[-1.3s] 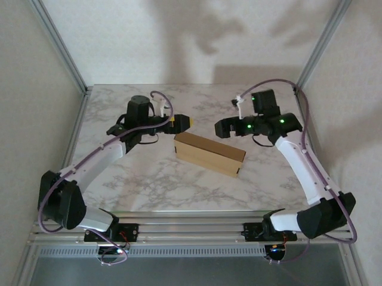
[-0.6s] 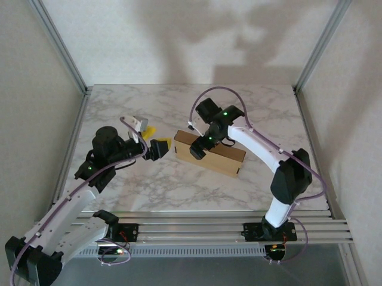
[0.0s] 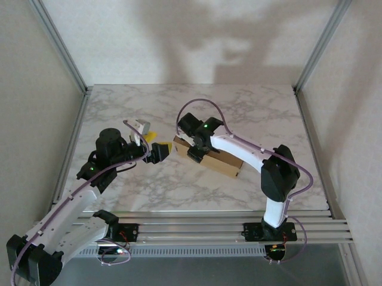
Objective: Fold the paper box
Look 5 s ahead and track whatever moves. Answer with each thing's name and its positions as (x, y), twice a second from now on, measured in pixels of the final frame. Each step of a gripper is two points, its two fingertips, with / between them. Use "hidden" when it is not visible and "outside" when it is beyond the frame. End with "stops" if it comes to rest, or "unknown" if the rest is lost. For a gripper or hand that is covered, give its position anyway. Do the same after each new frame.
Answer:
brown cardboard box: (208, 155) (207, 158) (205, 163) stops
robot's left gripper: (156, 134)/(170, 143) (151, 132)/(166, 141) (140, 132)/(158, 138) (129, 132)/(150, 131) (102, 136)/(124, 130) (103, 139)/(124, 134) stops
robot's right gripper: (197, 156)/(206, 144) (197, 153)/(204, 140) (179, 159)/(196, 143) (208, 145)/(230, 138) (219, 145)/(241, 141) (231, 141)/(253, 140) (238, 140)/(260, 139) (252, 144)/(273, 145) (252, 140)/(272, 142) (246, 139)/(266, 140) (249, 138)/(269, 140)

